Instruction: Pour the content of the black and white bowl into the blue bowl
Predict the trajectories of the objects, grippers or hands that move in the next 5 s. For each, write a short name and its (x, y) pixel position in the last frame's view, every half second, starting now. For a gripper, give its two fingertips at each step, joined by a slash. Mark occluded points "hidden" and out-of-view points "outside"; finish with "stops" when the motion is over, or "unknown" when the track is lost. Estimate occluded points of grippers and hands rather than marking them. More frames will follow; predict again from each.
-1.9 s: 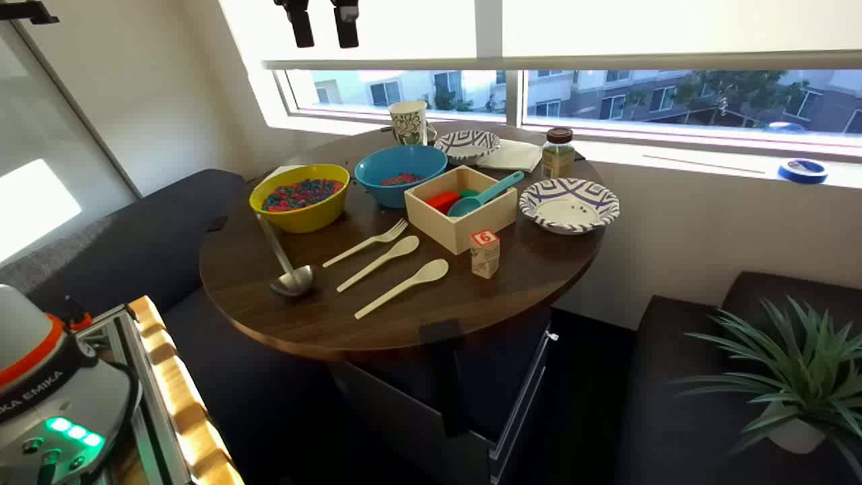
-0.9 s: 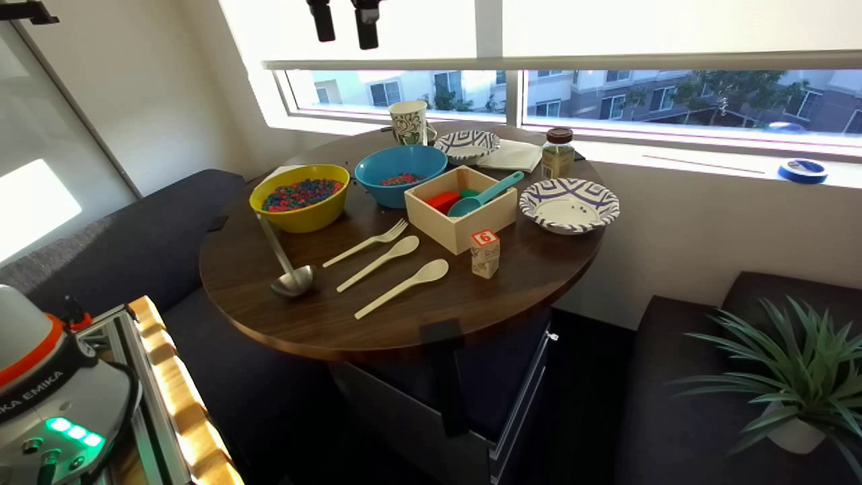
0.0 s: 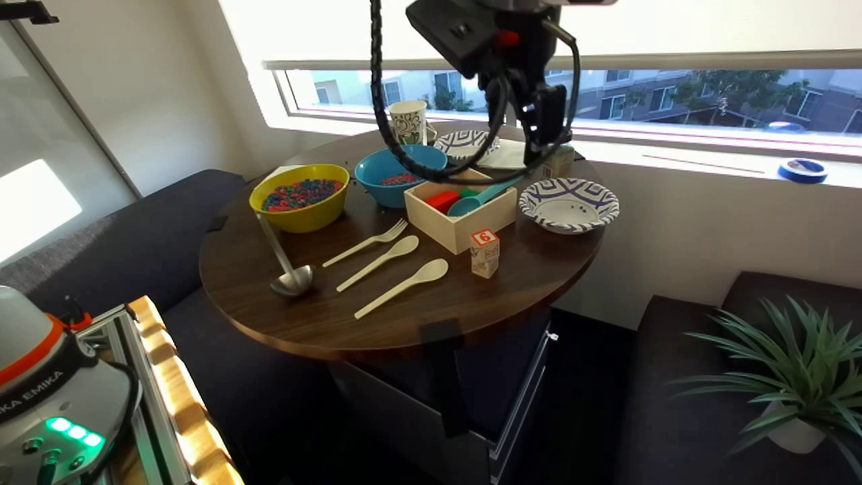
black and white patterned paper bowl: (568, 206) (568, 206) (568, 206) (568, 206) (567, 204) (567, 196) (565, 175) (533, 121) (490, 90) (421, 122) (402, 132)
gripper: (530, 164)/(497, 130) (563, 210)/(533, 171) (575, 242)/(551, 200) (579, 254)/(559, 212) (574, 244)/(563, 220) (579, 224)/(577, 220) (588, 215)/(587, 212) (594, 157)/(591, 154) (518, 97)/(515, 95) (463, 124)/(460, 122) (437, 132)/(434, 132)

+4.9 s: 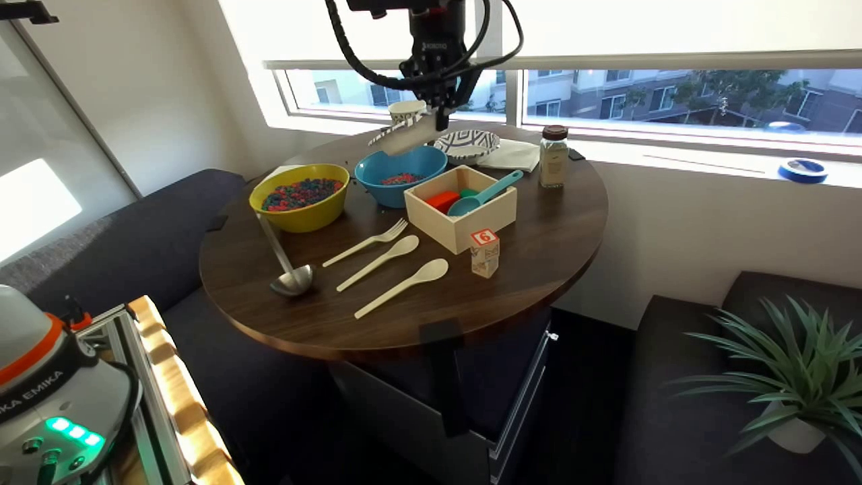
black and white patterned paper bowl: (404, 132) (397, 132) (400, 128) (404, 124) (401, 120) (398, 109) (398, 104) (396, 106) (394, 108) (403, 97) (417, 81)
gripper: (443, 133)/(441, 132) (426, 126)/(423, 126) (423, 117)/(421, 118) (427, 98)/(425, 101) (409, 89)/(409, 92) (398, 72)/(398, 75) (405, 60)/(405, 64) (401, 70)/(401, 74) (395, 74)/(395, 77) (386, 51)/(386, 55) (445, 29)/(443, 32)

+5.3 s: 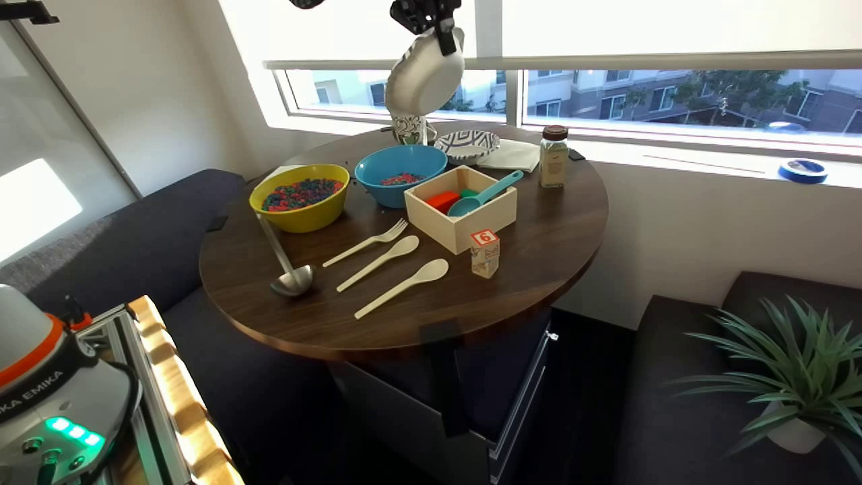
black and white patterned paper bowl: (424, 73) (412, 80) (424, 71) (433, 70) (443, 84) (454, 120) (459, 130) (461, 134) (464, 141) stops
gripper: (453, 53)/(450, 55) (438, 78)/(436, 78) (453, 83)/(451, 82) (455, 88)/(453, 86) (467, 105)/(465, 103) (474, 142)/(473, 140) (481, 150)/(480, 148) (481, 150)/(479, 147) (489, 148)/(474, 129) (491, 121)/(463, 94) (483, 90)/(446, 69)

